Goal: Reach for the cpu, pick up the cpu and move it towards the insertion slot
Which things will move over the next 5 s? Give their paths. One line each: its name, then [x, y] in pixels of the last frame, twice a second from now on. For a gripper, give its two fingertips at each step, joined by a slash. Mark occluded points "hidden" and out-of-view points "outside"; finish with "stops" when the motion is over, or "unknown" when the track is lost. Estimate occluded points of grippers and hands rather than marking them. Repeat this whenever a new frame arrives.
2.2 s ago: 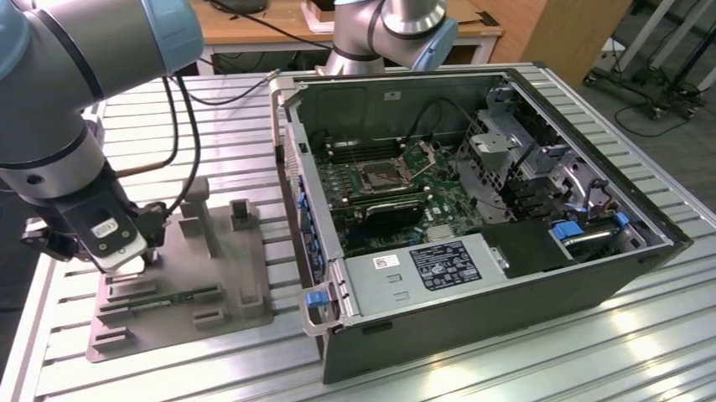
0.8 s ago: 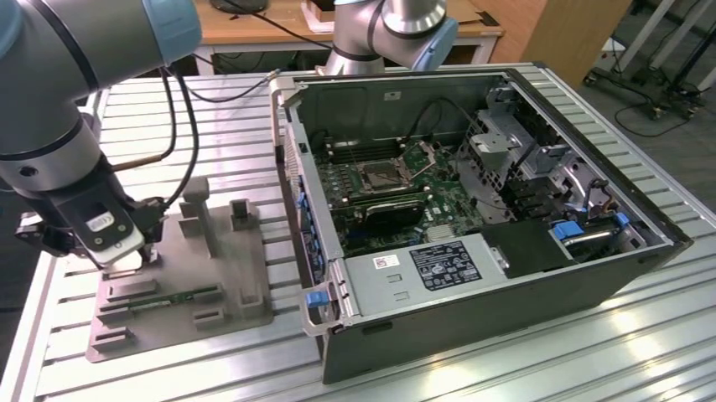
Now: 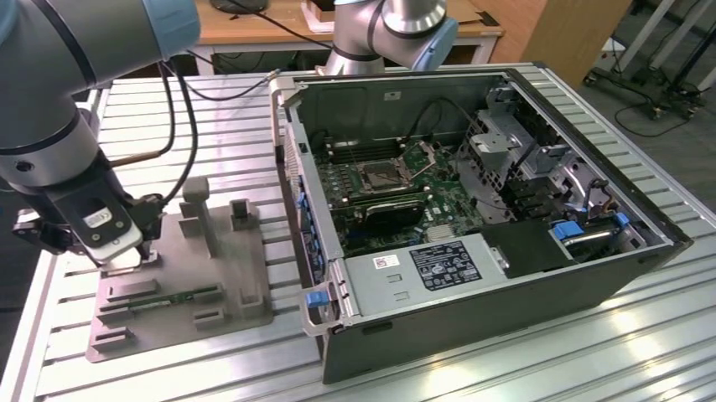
silver square CPU chip: [121, 257] [120, 256] [120, 255] [119, 254] [119, 254] [118, 252] [115, 249] [115, 248] stops

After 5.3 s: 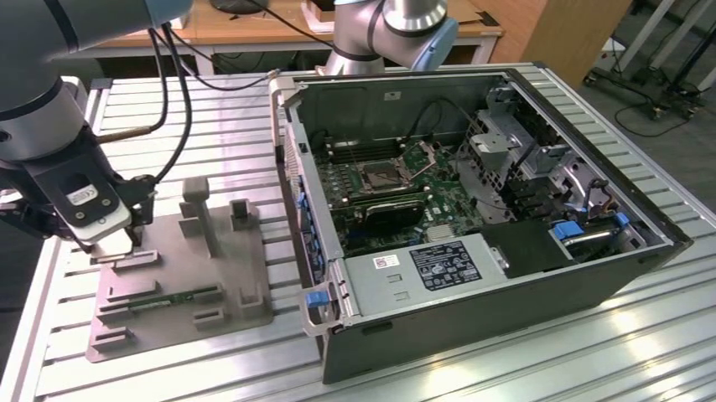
silver square CPU chip: [111, 242] [110, 240] [108, 239] [107, 237] [105, 235] [105, 233] stops

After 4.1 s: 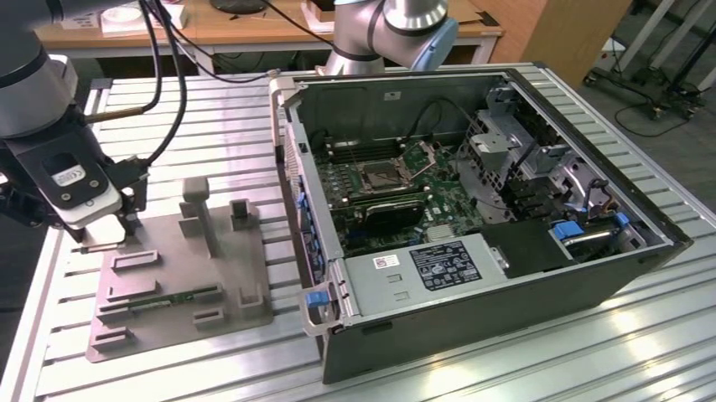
silver square CPU chip: [103, 230] [102, 229] [102, 228] [101, 227] [100, 226] [99, 224] [98, 223] [96, 221] [95, 219] stops

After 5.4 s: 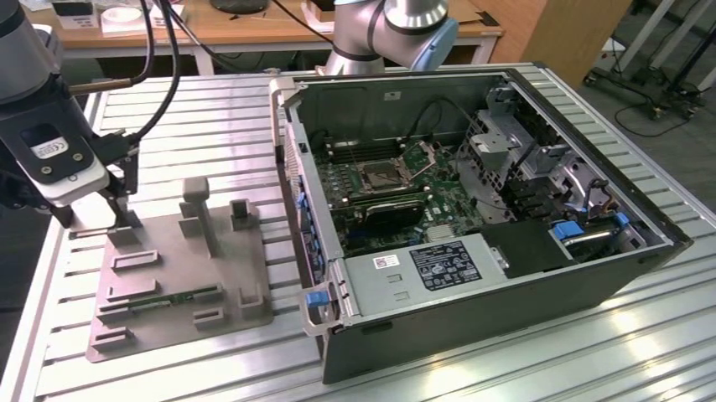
silver square CPU chip: [92, 214] [91, 213] [91, 212] [90, 211] [89, 209] [87, 207] [86, 205] [85, 204] [84, 203] stops

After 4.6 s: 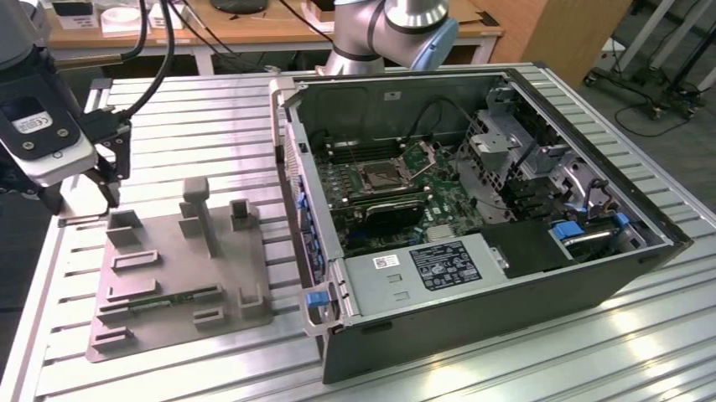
silver square CPU chip: [83, 200] [81, 198] [80, 197] [79, 196] [78, 194] [77, 193] [75, 190] [74, 188] [72, 186] stops
gripper: [153, 248]/[110, 254] [152, 247]/[109, 253] [151, 245]/[108, 252] [151, 244]/[107, 250] [150, 242]/[106, 249] [149, 240]/[105, 247] [149, 239]/[104, 245] [148, 237]/[103, 243] [147, 235]/[102, 241] stops

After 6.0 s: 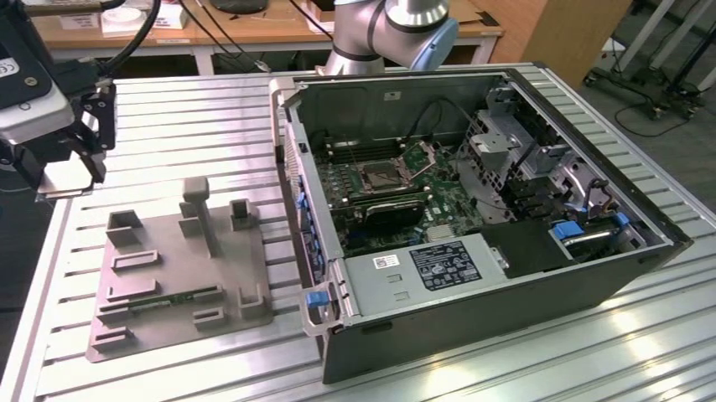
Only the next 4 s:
silver square CPU chip: [65, 178] [63, 174] [60, 171] [59, 169] [59, 168] [58, 167] [56, 165] [54, 162] [53, 160]
gripper: [144, 227]/[98, 233] [143, 224]/[96, 230] [141, 221]/[95, 227] [141, 220]/[94, 226] [141, 220]/[94, 226] [140, 219]/[93, 225] [140, 217]/[92, 223] stops

